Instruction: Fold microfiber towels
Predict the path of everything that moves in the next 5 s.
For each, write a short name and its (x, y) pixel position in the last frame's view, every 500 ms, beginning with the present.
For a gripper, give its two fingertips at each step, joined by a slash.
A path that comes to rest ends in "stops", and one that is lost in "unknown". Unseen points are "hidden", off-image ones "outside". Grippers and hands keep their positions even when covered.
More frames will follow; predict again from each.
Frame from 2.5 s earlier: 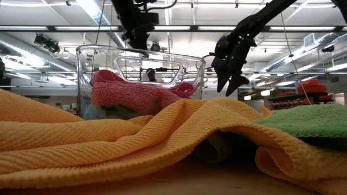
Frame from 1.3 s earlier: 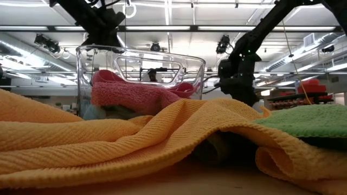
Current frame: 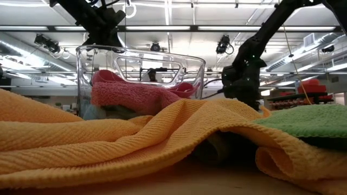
green microfiber towel: hidden hidden hidden hidden (200, 64) (205, 31) (224, 50) (197, 36) (233, 48) (267, 50) (282, 64)
robot's left gripper: (125, 55)/(126, 55) (125, 55)/(126, 55) (126, 55)/(127, 55) (136, 43)/(137, 43) (148, 25)/(149, 24) outside outside outside outside outside outside
robot's right gripper: (244, 118)/(247, 124) (250, 122)/(251, 125) (230, 98)/(230, 99) (206, 57)/(206, 58) (199, 26)/(199, 28) outside (221, 11)/(221, 13) outside (231, 11)/(232, 13) (261, 7)/(261, 9) (263, 16)/(263, 19)

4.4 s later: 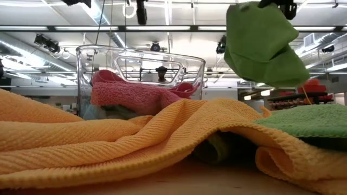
green microfiber towel: (263, 48) (283, 60) (280, 83) (278, 103) (278, 103) (277, 104) (275, 105) (274, 92) (274, 70) (255, 50) hidden
robot's right gripper: (260, 10)/(260, 12) (264, 13)/(263, 15) (287, 84)/(289, 90) (272, 32)/(270, 49) (266, 76)/(267, 89) (259, 85)/(260, 98) (252, 102)/(252, 106) (251, 57)/(251, 58) (251, 4)/(251, 5) outside outside

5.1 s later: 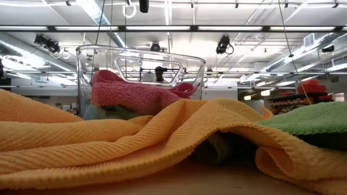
green microfiber towel: hidden (293, 89) (282, 113) (282, 113) (282, 113) (282, 113) (276, 108) (259, 94) (241, 76) (234, 68) (246, 75)
robot's left gripper: outside outside outside outside outside outside outside outside (197, 8)/outside (194, 0)/outside outside
robot's right gripper: outside (290, 53)/(288, 54) (283, 66)/(279, 73) (238, 83)/(239, 88) (236, 103)/(235, 106) (239, 112)/(239, 112) (235, 88)/(235, 88) (221, 36)/(221, 36) (223, 1)/(223, 1) outside (224, 7)/(224, 7)

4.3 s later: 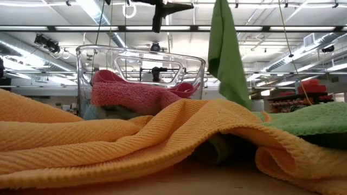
green microfiber towel: (230, 65) (241, 72) (253, 79) (264, 86) (268, 107) (268, 111) stops
robot's left gripper: (195, 7)/outside outside outside outside outside outside outside outside outside outside outside
robot's right gripper: outside outside (249, 29)/(249, 29) (257, 17)/(256, 18) outside/(270, 26) (267, 76)/(257, 81) (241, 103)/(238, 105) (238, 115)/(240, 117) (232, 125)/(233, 127) (236, 124)/(236, 124) (231, 115)/(232, 116)

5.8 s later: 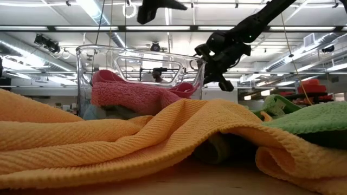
green microfiber towel: (268, 111) (268, 111) (268, 111) (268, 111) (264, 110) (260, 109) (245, 104) (238, 104) (214, 90) (193, 64) (193, 52)
robot's left gripper: (187, 8)/outside (190, 15)/outside (189, 15)/outside (189, 14)/outside (189, 14)/outside (189, 14)/outside (190, 12)/outside (190, 13)/outside (170, 37)/(177, 25) (176, 26)/(184, 15) (174, 17)/(184, 7)
robot's right gripper: (196, 84)/(197, 86) (208, 90)/(212, 96) (223, 101)/(226, 105) (225, 103)/(227, 107) (229, 108)/(230, 109) (226, 100)/(226, 102) (189, 57)/(189, 60) (172, 67)/(173, 69) (172, 32)/(173, 35) outside outside

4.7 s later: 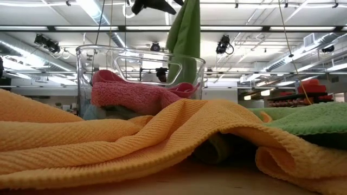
green microfiber towel: (184, 54) (198, 51) (213, 48) (227, 45) (224, 47) (220, 49) (218, 52) (218, 72) (225, 105) stops
robot's left gripper: (177, 15)/(184, 6) (176, 12)/(187, 0) (200, 3)/outside outside outside outside outside outside (205, 8)/outside (191, 11)/outside (183, 6)/outside
robot's right gripper: outside outside outside outside outside outside outside outside outside (231, 43)/(227, 47) (224, 89)/(219, 88)

